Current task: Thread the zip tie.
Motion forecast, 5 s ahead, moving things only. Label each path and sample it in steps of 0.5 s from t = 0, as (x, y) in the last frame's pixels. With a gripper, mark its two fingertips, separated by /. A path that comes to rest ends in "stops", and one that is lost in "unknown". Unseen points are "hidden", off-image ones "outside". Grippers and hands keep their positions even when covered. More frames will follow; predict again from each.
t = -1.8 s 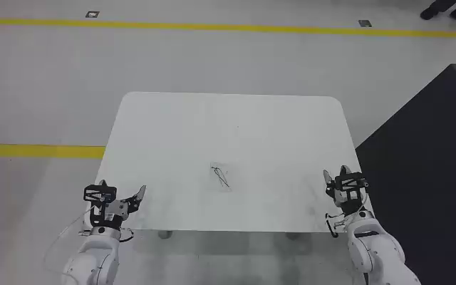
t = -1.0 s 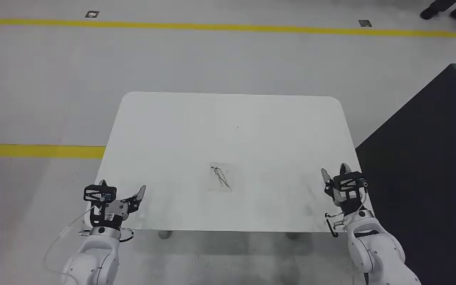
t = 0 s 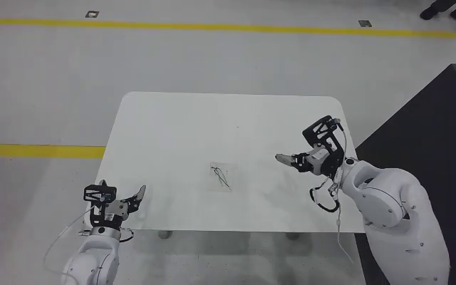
robot's right gripper: (274, 159)/(309, 134) (229, 153)/(248, 141) (226, 152)/(248, 138) (220, 173)/(234, 141) (222, 177)/(232, 146) (216, 173)/(220, 161) (214, 180)/(224, 150) (215, 178)/(227, 148) (217, 184)/(237, 158) (221, 183)/(248, 167) (216, 179)/(247, 170)

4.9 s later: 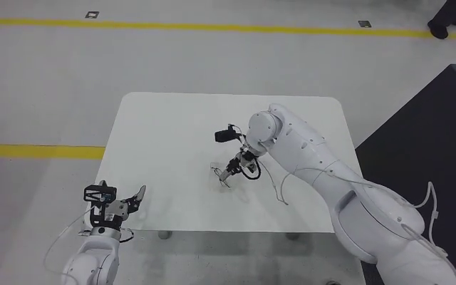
black zip tie: (221, 177) (219, 175) (218, 173) (224, 174) (235, 178) (239, 178) (240, 176) stops
curved black zip tie: (220, 177) (219, 173) (218, 170) (231, 171) (243, 172) (247, 172) (250, 170) stops
thin black zip tie: (223, 176) (221, 173) (219, 171) (232, 170) (244, 173) (249, 174) (251, 172) stops
clear plastic tray: (223, 177) (224, 178) (224, 179) (230, 177) (239, 176) (242, 176) (245, 175) stops
robot's right gripper: (219, 180)/(247, 168) (225, 180)/(245, 178) (228, 183)/(233, 182) (238, 177)/(238, 177) (255, 179)/(255, 179) (255, 174)/(255, 174) (250, 177)/(264, 177) (239, 164)/(275, 162) (232, 166)/(267, 164) (232, 170)/(265, 166) (232, 166)/(264, 173)

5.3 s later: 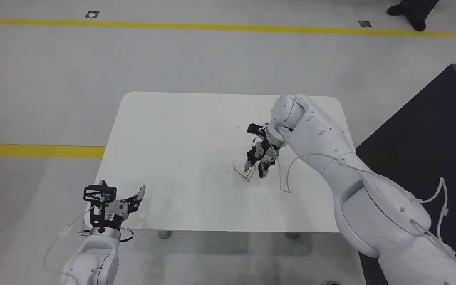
robot's right gripper: (241, 170)/(258, 175) (238, 172)/(254, 175) (249, 169)/(250, 169) (249, 169)/(250, 169) (242, 167)/(242, 167) (248, 169)/(248, 169) (242, 167)/(242, 167) (241, 169)/(241, 168) (239, 174)/(241, 164) (238, 174)/(240, 167) (239, 172)/(239, 171)

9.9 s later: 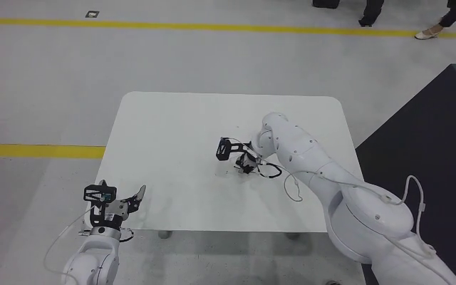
black zip tie: (244, 170) (244, 171) (244, 172) (240, 172) (239, 172) (228, 178) (226, 180) (215, 190) (214, 191) (204, 205) (207, 202)
curved black zip tie: hidden hidden hidden (245, 166) (245, 166) (238, 170) stops
thin black zip tie: hidden hidden hidden (247, 167) (247, 167) (241, 173) stops
clear plastic tray: (245, 169) (245, 169) (244, 169) (242, 169) (242, 169) (236, 170) stops
robot's right gripper: (239, 175)/(240, 168) (240, 176)/(241, 170) (240, 174)/(240, 174) (234, 173)/(234, 173) (233, 173)/(233, 173) (221, 179)/(221, 178) (220, 179)/(220, 179) (210, 189)/(210, 189) (207, 190)/(207, 190) (199, 203)/(199, 202) (202, 200)/(202, 200)

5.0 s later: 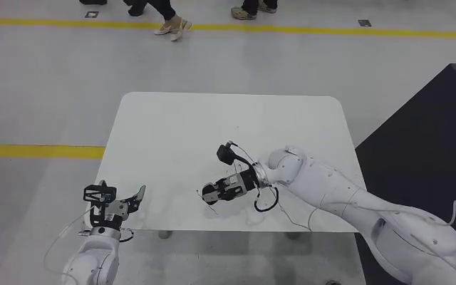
black zip tie: (207, 202) (205, 198) (217, 190) (221, 188) (238, 180) (236, 186) (235, 201) (229, 207) (226, 207) (222, 208) (221, 209)
robot's left gripper: (101, 183)/(147, 187) (101, 183)/(147, 187) (101, 183)/(147, 187) (101, 183)/(147, 187) (101, 183)/(147, 187) (136, 198)/(164, 203) (159, 215)/(171, 215) (175, 191)/(181, 189) (196, 191)/(198, 185) (205, 191)/(210, 186) (207, 186)/(214, 185)
robot's right gripper: (202, 200)/(202, 200) (201, 194)/(201, 193) (214, 184)/(214, 184) (213, 185)/(213, 185) (236, 171)/(235, 171) (228, 182)/(228, 182) (233, 193)/(232, 193) (225, 200)/(225, 200) (220, 207)/(219, 207) (218, 202)/(218, 202) (214, 203)/(214, 203)

